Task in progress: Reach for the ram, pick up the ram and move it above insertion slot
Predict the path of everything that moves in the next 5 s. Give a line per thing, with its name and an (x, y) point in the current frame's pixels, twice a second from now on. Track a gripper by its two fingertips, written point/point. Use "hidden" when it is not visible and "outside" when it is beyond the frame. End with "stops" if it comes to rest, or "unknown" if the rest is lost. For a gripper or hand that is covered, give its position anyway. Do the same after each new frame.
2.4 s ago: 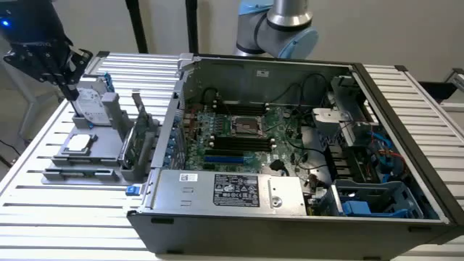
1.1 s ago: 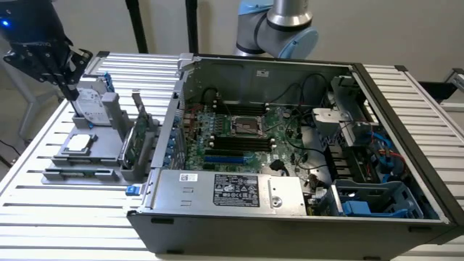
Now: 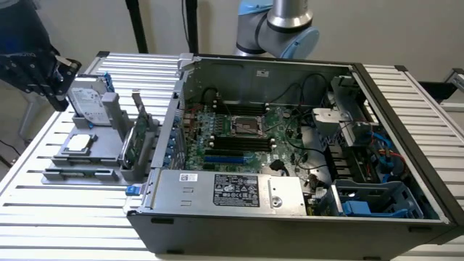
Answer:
gripper: (66, 107)/(66, 107) (62, 113)/(62, 113) (59, 119)/(58, 119) (57, 120)/(56, 120) (56, 121)/(56, 121) (56, 121)/(55, 121) (55, 121)/(55, 121) (54, 119)/(53, 119) (52, 117)/(51, 117) stops

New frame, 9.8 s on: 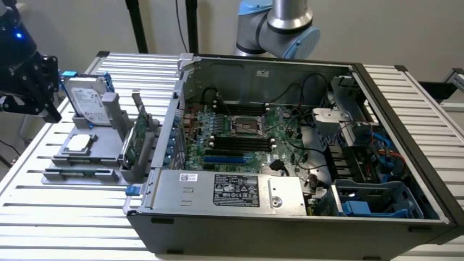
gripper: (56, 121)/(56, 121) (57, 122)/(57, 123) (57, 123)/(57, 123) (57, 122)/(57, 124) (60, 118)/(54, 130) (63, 120)/(56, 134) (65, 123)/(58, 138) (67, 127)/(60, 141) (68, 130)/(61, 144) (70, 134)/(63, 148) (72, 137)/(65, 151)

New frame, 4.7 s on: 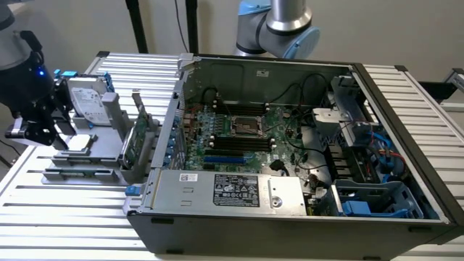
gripper: (71, 135)/(63, 149) (72, 138)/(65, 152) (74, 142)/(67, 156) (75, 145)/(69, 159) (77, 148)/(71, 162) (78, 152)/(72, 165) (80, 154)/(74, 168) (81, 157)/(75, 171) (83, 160)/(77, 174) (84, 162)/(78, 176) (85, 164)/(79, 178)

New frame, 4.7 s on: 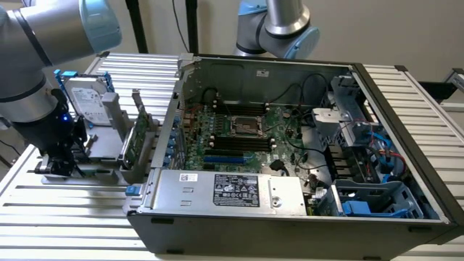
green RAM module: (80, 173) (80, 173) (80, 173) (80, 173) (80, 172) (80, 172) (80, 171) (79, 170) (78, 167) (75, 163) (72, 158)
gripper: (84, 163)/(79, 177) (85, 165)/(80, 178) (86, 166)/(80, 179) (85, 168)/(81, 178) (84, 172)/(83, 174) (84, 172)/(83, 174) (84, 172)/(83, 174) (84, 171)/(83, 173) (82, 170)/(82, 171) (80, 166)/(80, 168) (76, 160)/(76, 161)

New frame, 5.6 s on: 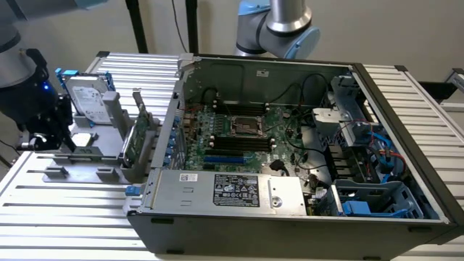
green RAM module: (68, 150) (71, 142) (74, 134) (80, 126) (86, 116) (93, 107) (102, 101) (113, 98) (126, 98) (139, 97) (147, 96)
gripper: (71, 152)/(70, 153) (72, 144)/(72, 146) (78, 136)/(77, 138) (84, 128)/(83, 129) (92, 119)/(91, 120) (100, 109)/(100, 110) (110, 101)/(110, 102) (122, 98)/(121, 100) (135, 98)/(134, 99) (147, 97)/(147, 98) (161, 96)/(161, 98)

